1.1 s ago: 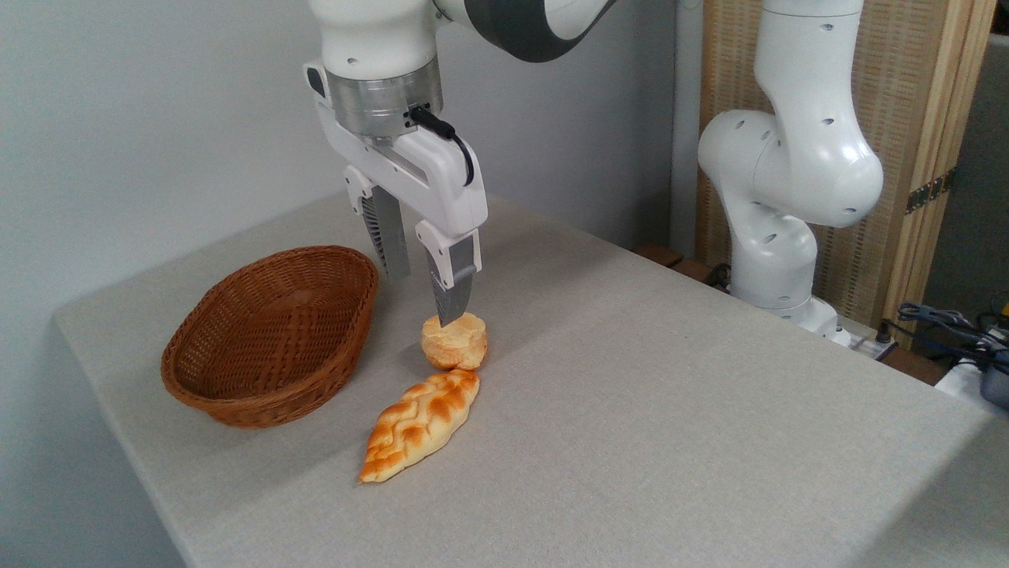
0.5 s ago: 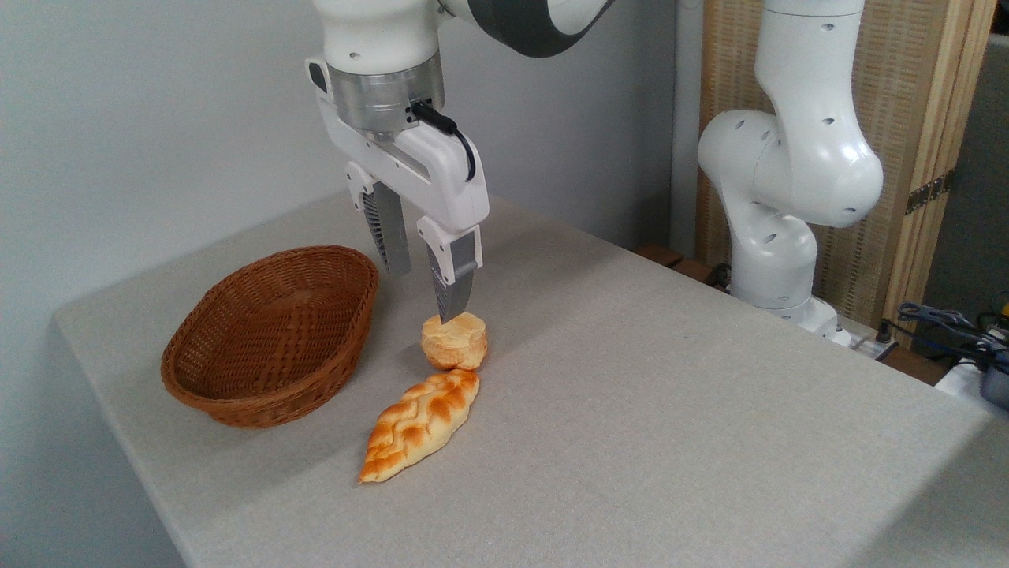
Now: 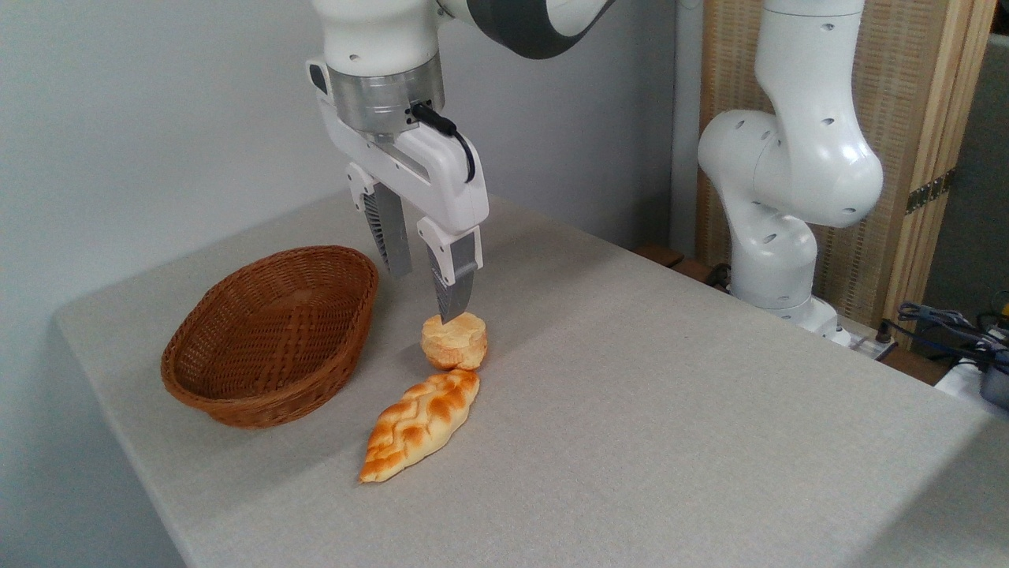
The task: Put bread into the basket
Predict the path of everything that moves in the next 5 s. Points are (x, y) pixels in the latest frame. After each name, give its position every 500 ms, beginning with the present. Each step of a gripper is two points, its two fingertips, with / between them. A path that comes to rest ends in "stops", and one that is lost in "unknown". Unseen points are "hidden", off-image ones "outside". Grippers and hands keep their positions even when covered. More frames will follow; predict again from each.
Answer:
round bread roll: (454, 341) (454, 341) (454, 341) (454, 341) (453, 341) (411, 319) (308, 308) (258, 326) (248, 341) (249, 357) (249, 357)
robot gripper: (397, 278)/(448, 322) (385, 300)/(428, 343) (405, 308)/(438, 350) (434, 322)/(464, 359) (441, 331)/(464, 361) (398, 308)/(421, 338) (292, 297)/(322, 328) (237, 313)/(277, 346) (220, 318)/(272, 354) (243, 299)/(302, 333) (341, 284)/(394, 319)

